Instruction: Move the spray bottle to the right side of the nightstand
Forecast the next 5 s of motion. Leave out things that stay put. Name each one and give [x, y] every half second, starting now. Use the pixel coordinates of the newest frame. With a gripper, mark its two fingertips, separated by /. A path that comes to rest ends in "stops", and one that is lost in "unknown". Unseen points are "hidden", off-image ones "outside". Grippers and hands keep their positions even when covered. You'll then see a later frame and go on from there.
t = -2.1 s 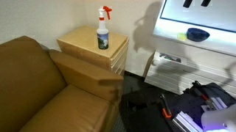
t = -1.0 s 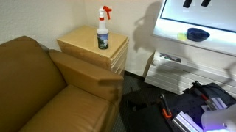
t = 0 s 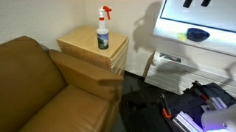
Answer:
black robot gripper: [186, 7]/[204, 6] [186, 6]/[204, 5] [187, 3]/[205, 1] outside outside [113, 14]/[129, 10] [94, 4]/[111, 1] outside outside [111, 1]/[126, 1] outside

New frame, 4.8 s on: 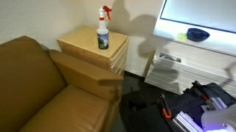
black robot gripper: outside outside outside outside [90, 23]/[107, 19] [89, 17]/[104, 12] [87, 11]/[102, 6] outside outside outside outside

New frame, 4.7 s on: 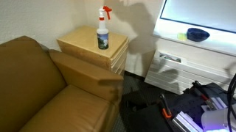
white spray bottle with red trigger: [103, 31] [103, 31] [103, 31] [103, 31] [103, 31] [103, 31] [103, 31] [103, 31] [103, 31] [103, 31] [101, 26]
black robot gripper: outside outside outside outside [98, 6]/[111, 7] [98, 8]/[110, 8] [98, 9]/[110, 8] [98, 10]/[111, 9] [99, 11]/[107, 8] [101, 11]/[104, 9] [101, 6]/[104, 5]

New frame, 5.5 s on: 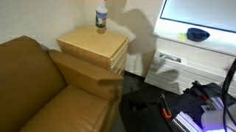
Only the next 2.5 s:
white spray bottle with red trigger: [102, 10] [105, 11] [114, 9] [120, 16] [120, 22] [119, 22]

